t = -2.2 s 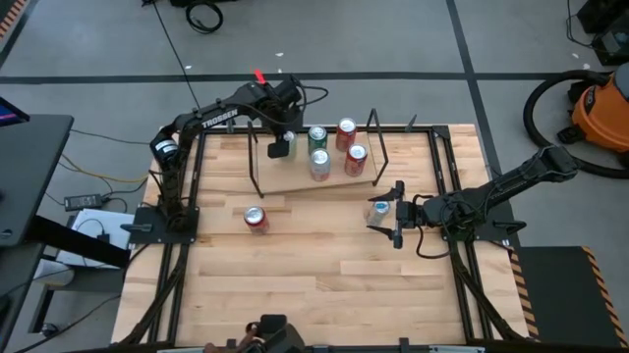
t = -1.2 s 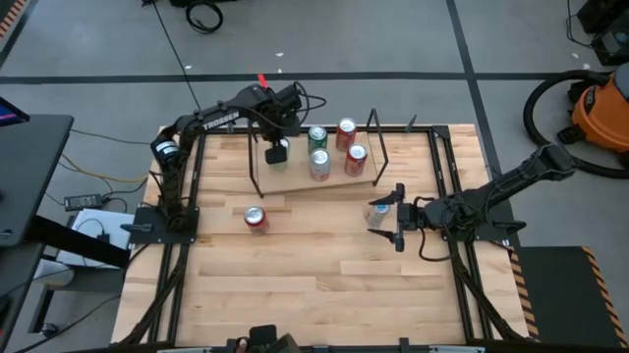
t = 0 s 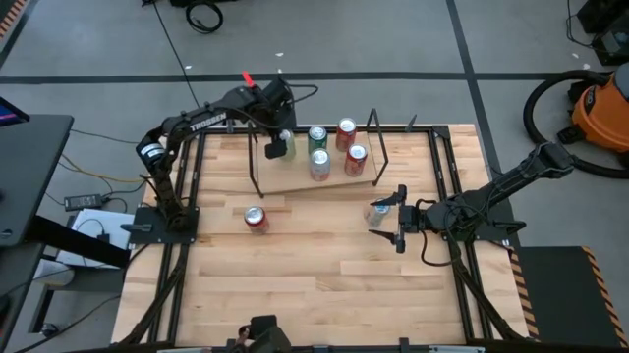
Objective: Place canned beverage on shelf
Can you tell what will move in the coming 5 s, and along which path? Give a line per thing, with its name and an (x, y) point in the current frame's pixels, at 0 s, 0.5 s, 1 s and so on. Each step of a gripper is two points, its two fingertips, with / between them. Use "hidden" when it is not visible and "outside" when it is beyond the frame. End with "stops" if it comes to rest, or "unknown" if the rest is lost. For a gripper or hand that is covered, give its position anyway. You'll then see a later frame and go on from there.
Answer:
red soda can: (257, 221) (257, 221) (257, 221) (257, 221) (257, 221) hidden hidden (262, 220) (273, 218) (282, 218) (283, 217)
robot's left gripper: (285, 132)/(287, 149) (283, 132)/(285, 150) (284, 121)/(287, 144) (287, 151)/(290, 176) (265, 210)/(266, 236) (242, 207)/(250, 229) (244, 211)/(254, 230) (253, 210)/(262, 228) (264, 207)/(272, 226) (275, 204)/(280, 225) (282, 200)/(286, 220)

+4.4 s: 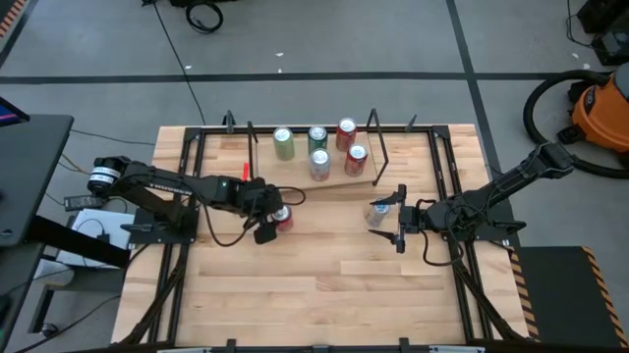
red soda can: (282, 218) (282, 217) (283, 216) (284, 214) (287, 210) (286, 180) (286, 171) stops
robot's left gripper: (274, 204)/(278, 225) (279, 201)/(283, 221) (280, 196)/(288, 219) (282, 202)/(288, 225) (286, 203)/(290, 221) (287, 169)/(291, 189) (278, 158)/(287, 174) (281, 160)/(292, 174) (282, 162)/(294, 177) (281, 164)/(293, 181) (283, 156)/(295, 174)

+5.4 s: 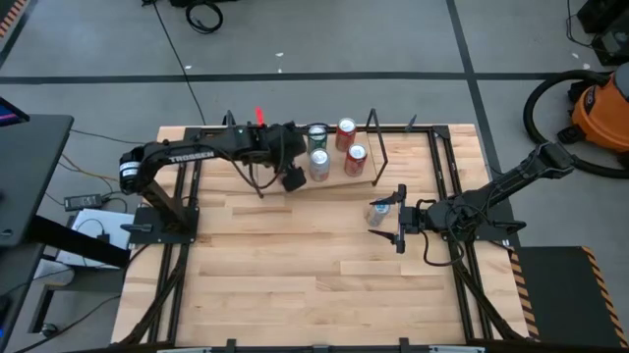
robot's left gripper: (293, 150)/(303, 171) (320, 178)/(325, 202) (321, 193)/(321, 214) (313, 195)/(312, 214) (309, 190)/(311, 209) (304, 193)/(307, 211) (295, 199)/(298, 217) (296, 202)/(298, 220) (296, 202)/(298, 220) (301, 204)/(302, 223) (279, 199)/(281, 218)
robot's right gripper: (368, 230)/(370, 204) (368, 226)/(371, 200) (358, 218)/(363, 193) (352, 213)/(356, 189) (370, 217)/(375, 192) (372, 218)/(378, 196) (369, 216)/(372, 199) (370, 219)/(371, 202) (377, 223)/(375, 202) (376, 222)/(375, 207) (355, 220)/(354, 204)

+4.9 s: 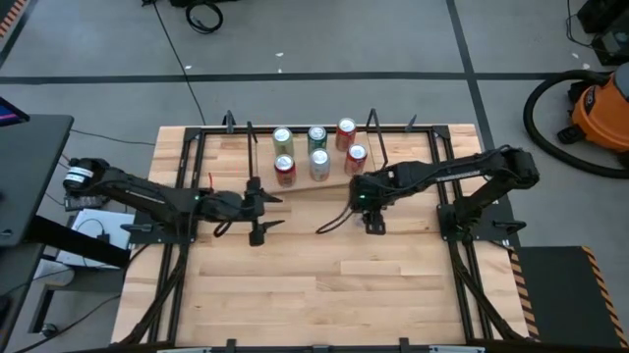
red soda can: (285, 171) (285, 171) (285, 171) (285, 171) (285, 171) (286, 170) (289, 170) (293, 170) (298, 171) stops
silver and blue can: hidden hidden hidden hidden hidden hidden (365, 218) (364, 218) (364, 218) (358, 218) (352, 219)
robot's left gripper: (284, 202)/(286, 221) (274, 200)/(278, 217) (275, 191)/(282, 207) (279, 185)/(286, 203) (269, 168)/(274, 186) (270, 159)/(275, 177) (276, 164)/(279, 181) (281, 161)/(284, 178) (290, 161)/(293, 178) (285, 154)/(290, 171) (284, 165)/(286, 183)
robot's right gripper: (362, 220)/(362, 204) (334, 216)/(330, 201) (335, 204)/(332, 187) (354, 222)/(351, 205) (367, 227)/(364, 210) (367, 229)/(364, 213) (365, 229)/(362, 213) (364, 229)/(361, 213) (364, 230)/(361, 213) (361, 229)/(359, 212) (353, 227)/(350, 209)

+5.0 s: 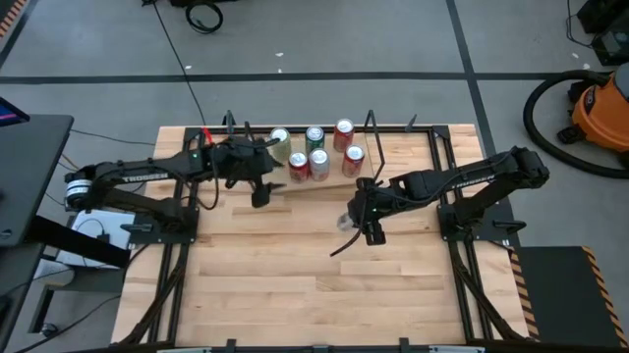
red soda can: (299, 168) (299, 168) (299, 168) (299, 168) (299, 168) (298, 167) (293, 173) (283, 197) (277, 204) stops
silver and blue can: (352, 219) (342, 213) (333, 208) (323, 203) (323, 196) (327, 186) (325, 191) (319, 204) (314, 210) (315, 207) (318, 201)
robot's left gripper: (284, 165)/(286, 183) (308, 189)/(309, 208) (318, 199)/(320, 221) (325, 198)/(326, 219) (328, 191)/(328, 208) (328, 180)/(329, 196) (317, 189)/(319, 205) (318, 188)/(317, 204) (307, 203)/(305, 219) (308, 204)/(307, 220) (315, 193)/(316, 211)
robot's right gripper: (353, 227)/(350, 209) (346, 221)/(346, 203) (334, 215)/(334, 197) (327, 210)/(329, 192) (328, 206)/(330, 189) (326, 189)/(328, 162) (325, 181)/(325, 154) (332, 187)/(333, 158) (337, 201)/(338, 174) (340, 205)/(340, 178) (334, 216)/(331, 188)

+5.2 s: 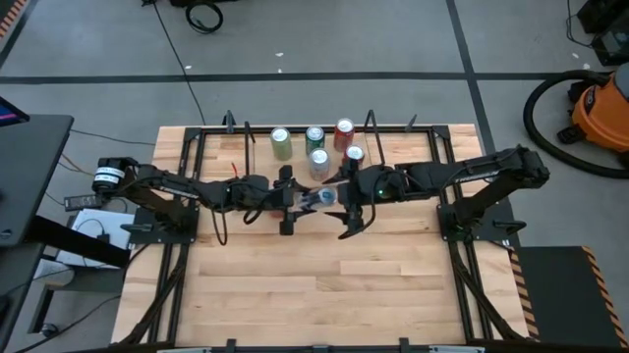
silver and blue can: (318, 199) (317, 197) (317, 196) (313, 190) (308, 183) (296, 173) (287, 164) (284, 161) stops
robot's left gripper: (316, 192)/(317, 209) (317, 190)/(318, 208) (317, 189)/(318, 207) (303, 175)/(306, 199) (276, 172)/(280, 195) (260, 173)/(266, 195) (252, 169)/(260, 190) (254, 162)/(263, 183) (266, 156)/(276, 176) (277, 160)/(285, 180) (272, 157)/(281, 178)
robot's right gripper: (325, 213)/(323, 185) (314, 207)/(313, 182) (313, 204)/(312, 184) (316, 198)/(314, 179) (309, 190)/(308, 171) (296, 180)/(295, 162) (286, 170)/(284, 153) (283, 166)/(281, 149) stops

